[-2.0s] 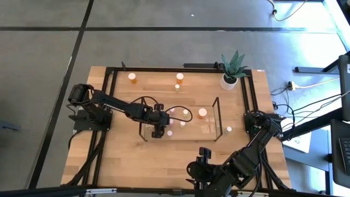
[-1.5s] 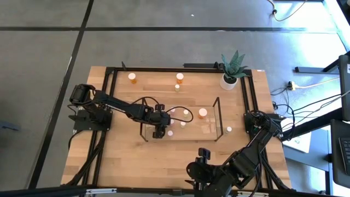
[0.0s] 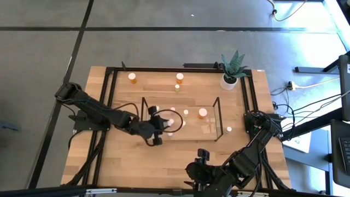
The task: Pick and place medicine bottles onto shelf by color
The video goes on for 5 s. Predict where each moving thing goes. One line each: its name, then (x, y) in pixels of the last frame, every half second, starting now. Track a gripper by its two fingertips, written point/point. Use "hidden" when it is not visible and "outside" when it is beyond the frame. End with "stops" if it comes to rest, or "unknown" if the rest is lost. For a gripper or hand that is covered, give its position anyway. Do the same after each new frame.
green medicine bottle with white cap: (167, 124) (165, 128) (162, 144) (155, 156) (152, 165) (153, 166) (156, 165) (158, 165) (161, 166) (165, 168) (165, 168)
robot's left gripper: (169, 122)/(170, 126) (169, 126)/(170, 130) (165, 144)/(165, 149) (158, 156)/(157, 160) (154, 164)/(153, 169) (155, 165)/(154, 170) (158, 164)/(157, 168) (160, 164)/(158, 168) (162, 163)/(160, 169) (161, 160)/(158, 167) (156, 161)/(153, 168)

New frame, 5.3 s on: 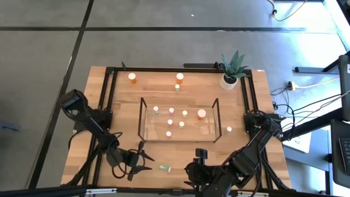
robot's right gripper: (184, 181)/(184, 169) (178, 183)/(178, 171) (175, 183)/(177, 173) (172, 179)/(175, 170) (172, 175)/(175, 167) (190, 168)/(194, 159) (196, 141)/(200, 134) (182, 165)/(183, 157) (177, 163)/(178, 156) (176, 167)/(177, 157) (171, 173)/(171, 164)

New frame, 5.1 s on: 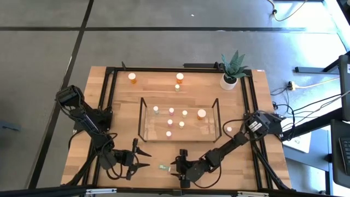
robot's right gripper: (171, 174)/(171, 164) (170, 172)/(170, 163) (169, 174)/(169, 164) (168, 172)/(169, 163) (168, 172)/(169, 162) (169, 171)/(170, 162) (168, 171)/(169, 162) (166, 169)/(167, 164) (164, 171)/(165, 167) (164, 172)/(165, 167) (179, 171)/(182, 167)

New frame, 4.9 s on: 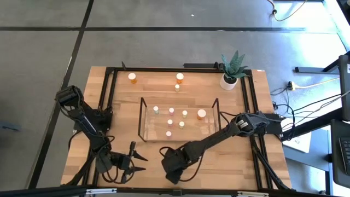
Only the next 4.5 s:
robot's left gripper: (148, 162)/(146, 169) (148, 162)/(146, 169) (148, 162)/(146, 169) (148, 162)/(146, 169) (148, 162)/(146, 169) (148, 162)/(146, 169) (151, 166)/(148, 174) (165, 162)/(161, 169) (178, 164)/(175, 170) (181, 164)/(178, 171)
robot's right gripper: (176, 171)/(178, 167) (187, 167)/(190, 163) (187, 167)/(190, 164) (185, 166)/(190, 161) (184, 164)/(189, 158) (177, 163)/(182, 156) (175, 158)/(180, 151) (182, 164)/(187, 154) (190, 168)/(195, 157) (191, 171)/(194, 160)

